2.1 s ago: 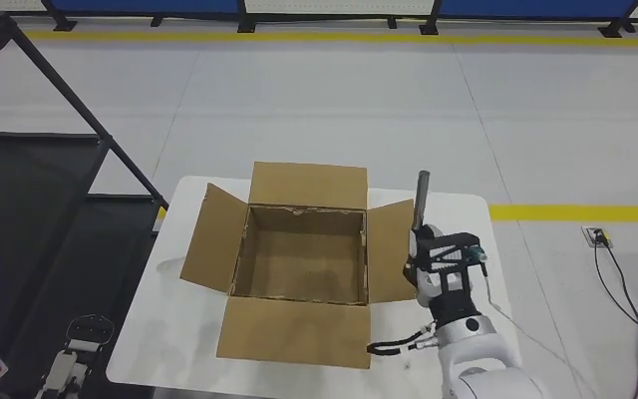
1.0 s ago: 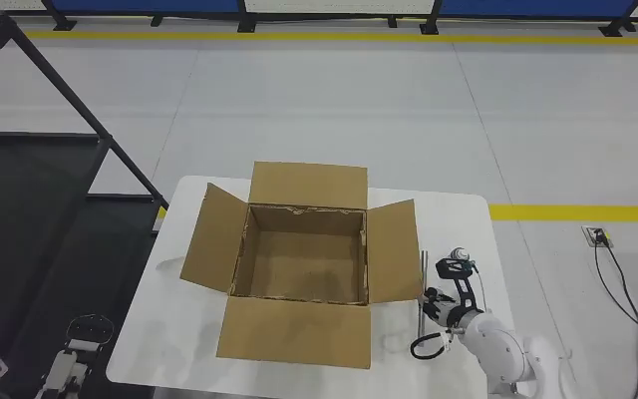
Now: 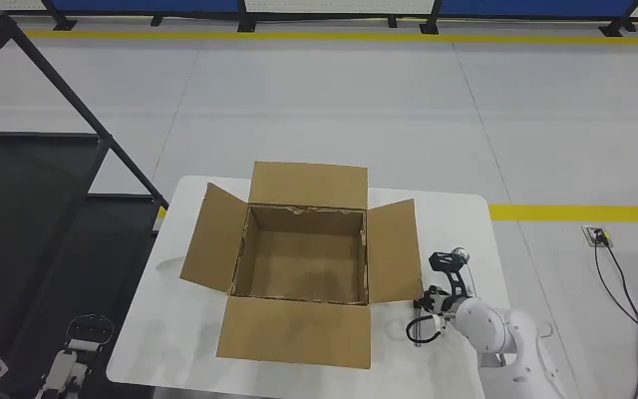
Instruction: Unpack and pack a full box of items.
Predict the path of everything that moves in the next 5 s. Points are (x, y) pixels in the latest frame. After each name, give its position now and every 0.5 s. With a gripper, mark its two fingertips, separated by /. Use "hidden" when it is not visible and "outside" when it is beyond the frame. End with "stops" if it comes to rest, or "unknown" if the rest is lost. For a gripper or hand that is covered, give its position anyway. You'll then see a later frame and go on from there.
metal tube: (419, 301) (417, 301) (416, 301) (416, 301) (416, 301) (416, 301) (416, 301) (416, 301) (416, 301) (420, 296) (435, 251)
robot's right gripper: (409, 293)/(430, 295) (397, 276)/(410, 274) (378, 268)/(379, 268) (380, 267)/(382, 266) (377, 286)/(418, 272) (392, 291)/(441, 284) (403, 296)/(430, 293) (405, 300)/(429, 297) (405, 301)/(425, 298) (415, 295)/(416, 295) (435, 246)/(437, 246)

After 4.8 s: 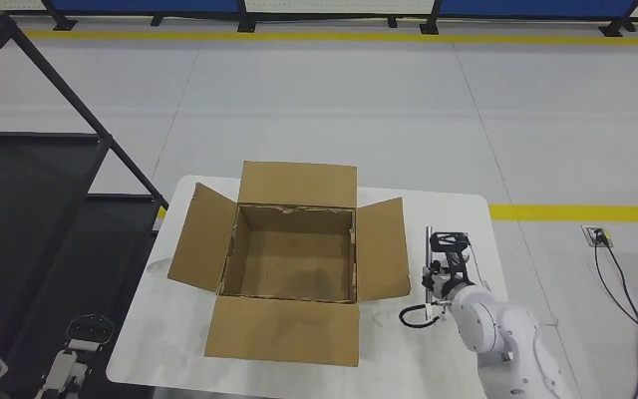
metal tube: (429, 273) (446, 217) (321, 210) (269, 246) hidden hidden hidden (294, 270) stops
robot's right gripper: (426, 268)/(427, 268) (440, 216)/(442, 216) (320, 211)/(321, 210) (267, 244)/(268, 243) (288, 259)/(289, 258) (292, 267)/(293, 266) (286, 268)/(297, 258) (263, 256)/(277, 244) (283, 262)/(314, 237) (427, 251)/(493, 250) (439, 286)/(493, 290)

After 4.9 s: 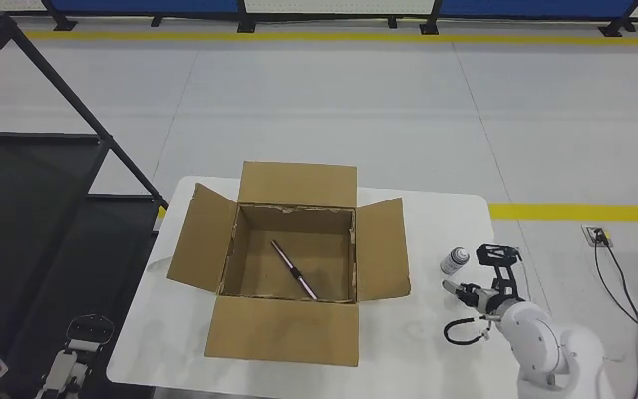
small white bottle: (459, 297) (450, 271) (440, 244) (330, 252) hidden hidden hidden (302, 247) stops
spray can: (455, 261) hidden hidden (455, 261) (455, 261) (455, 261) (455, 261) (455, 261) (455, 261) (453, 257) (448, 233)
robot's right gripper: (441, 282)/(497, 287) (447, 290)/(477, 292) (453, 243)/(465, 242) (314, 251)/(325, 243) (291, 249)/(300, 242) (287, 248)/(306, 236) (273, 239)/(301, 221) (337, 224)/(402, 207) (447, 222)/(508, 237) (436, 248)/(490, 259) (448, 248)/(461, 251)

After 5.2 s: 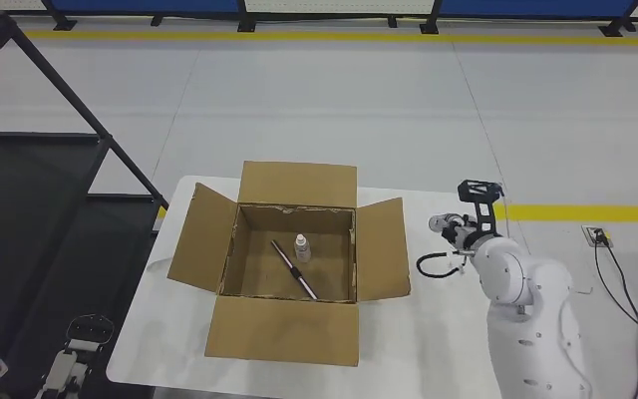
spray can: (446, 223) (331, 258) hidden hidden hidden (310, 263) stops
robot's left gripper: (96, 315)/(65, 358) (96, 315)/(65, 358) (96, 315)/(65, 358) (96, 315)/(65, 358) (96, 315)/(65, 358) (96, 315)/(65, 358) (100, 312)/(69, 352) (148, 271)/(145, 285) (183, 259)/(194, 271) (229, 259)/(250, 278) (245, 254)/(266, 261)
robot's right gripper: (441, 221)/(455, 223) (329, 262)/(343, 251) (313, 263)/(325, 254) (313, 260)/(326, 252) (301, 264)/(331, 243) (293, 257)/(346, 228) (295, 257)/(348, 229) (367, 221)/(403, 215) (408, 218)/(429, 232) (376, 224)/(386, 227) (333, 232)/(343, 229)

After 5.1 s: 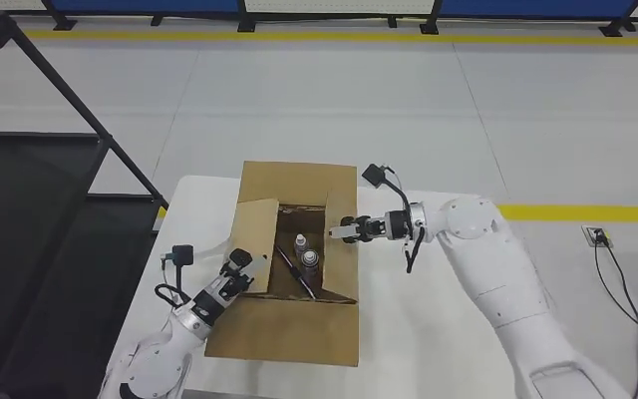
robot's left gripper: (245, 254)/(265, 258) (251, 256)/(273, 256) (241, 251)/(254, 254) (177, 288)/(184, 298) (209, 340)/(204, 356) (223, 343)/(213, 361) (215, 330)/(196, 346) (212, 312)/(187, 328) (214, 281)/(195, 287) (232, 263)/(234, 264) (240, 259)/(248, 262)
robot's right gripper: (331, 233)/(342, 229) (317, 244)/(335, 232) (311, 240)/(332, 225) (321, 212)/(340, 200) (343, 172)/(372, 180) (327, 185)/(357, 192) (328, 190)/(351, 195) (332, 194)/(351, 191) (332, 186)/(347, 179) (328, 198)/(338, 214) (312, 203)/(326, 232)

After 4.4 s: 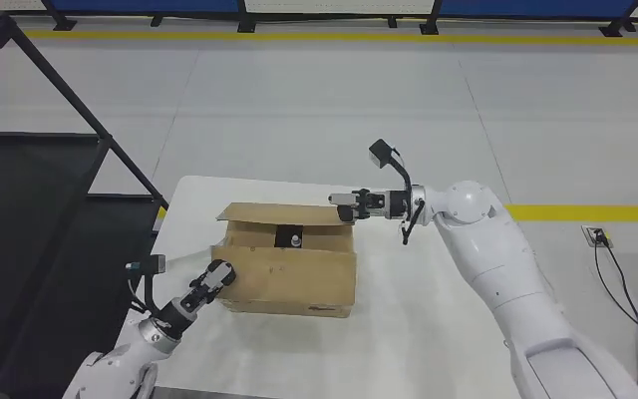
clear tape strip: (189, 257) (189, 257) (189, 257) (189, 257) (189, 257) (187, 256) (180, 251) (172, 243) (168, 222) (190, 204) (220, 211)
robot's left gripper: (227, 265)/(227, 266) (239, 259)/(247, 262) (244, 260)/(253, 264) (181, 257)/(172, 260) (166, 268)/(157, 265) (193, 282)/(184, 255) (204, 262)/(186, 230) (188, 236)/(162, 212) (185, 220)/(162, 200) (205, 216)/(195, 204) (224, 222)/(225, 218)
robot's right gripper: (331, 198)/(339, 208) (314, 196)/(328, 225) (317, 220)/(328, 247) (324, 226)/(333, 250) stops

